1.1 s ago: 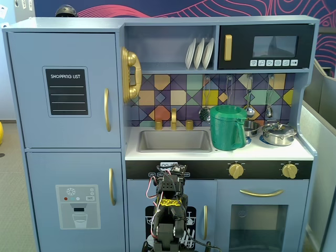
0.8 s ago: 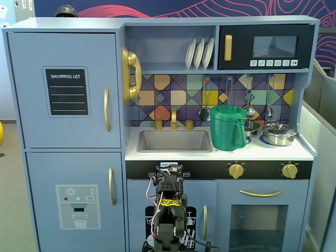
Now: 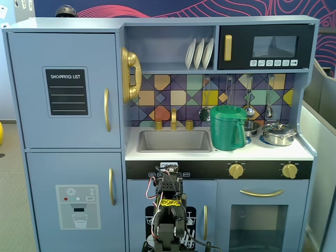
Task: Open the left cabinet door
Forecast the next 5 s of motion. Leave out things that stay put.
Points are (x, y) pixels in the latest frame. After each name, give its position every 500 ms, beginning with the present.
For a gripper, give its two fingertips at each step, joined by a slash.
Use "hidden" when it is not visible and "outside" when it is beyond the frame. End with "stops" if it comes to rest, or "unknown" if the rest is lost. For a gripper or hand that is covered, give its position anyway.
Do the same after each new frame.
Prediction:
blue cabinet door with shopping list: (67, 90) (67, 90) (67, 90) (67, 90) (67, 90) (67, 90) (67, 90) (64, 93) (61, 96) stops
gripper: (177, 224)/(176, 224) (172, 208)/(172, 208) (156, 148)/(154, 149) (132, 131)/(129, 132) (117, 128)/(112, 130) (112, 119)/(107, 121) (105, 118)/(100, 120) (88, 122)/(84, 126) (89, 128)/(85, 132) (111, 125)/(108, 128) (120, 130)/(116, 132)

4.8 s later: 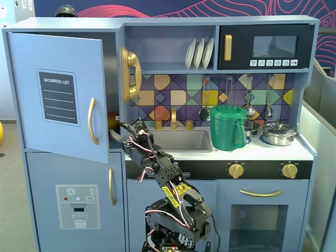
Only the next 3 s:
blue cabinet door with shopping list: (61, 96) (61, 97) (51, 101) (40, 104) stops
gripper: (119, 126)/(116, 128) (111, 130)/(108, 132) (87, 134)/(85, 137) (67, 140)/(65, 144) (139, 154)/(137, 155) (173, 216)/(170, 216) (175, 224)/(173, 223)

